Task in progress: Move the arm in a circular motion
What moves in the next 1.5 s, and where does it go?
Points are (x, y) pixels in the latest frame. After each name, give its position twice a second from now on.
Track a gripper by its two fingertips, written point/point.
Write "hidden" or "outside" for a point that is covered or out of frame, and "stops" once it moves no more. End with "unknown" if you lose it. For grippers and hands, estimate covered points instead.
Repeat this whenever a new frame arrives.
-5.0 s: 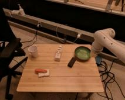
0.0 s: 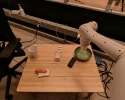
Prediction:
robot's right gripper: (82, 51)/(81, 50) (73, 52)/(72, 51) (69, 57)/(67, 55) (71, 61)/(64, 54)

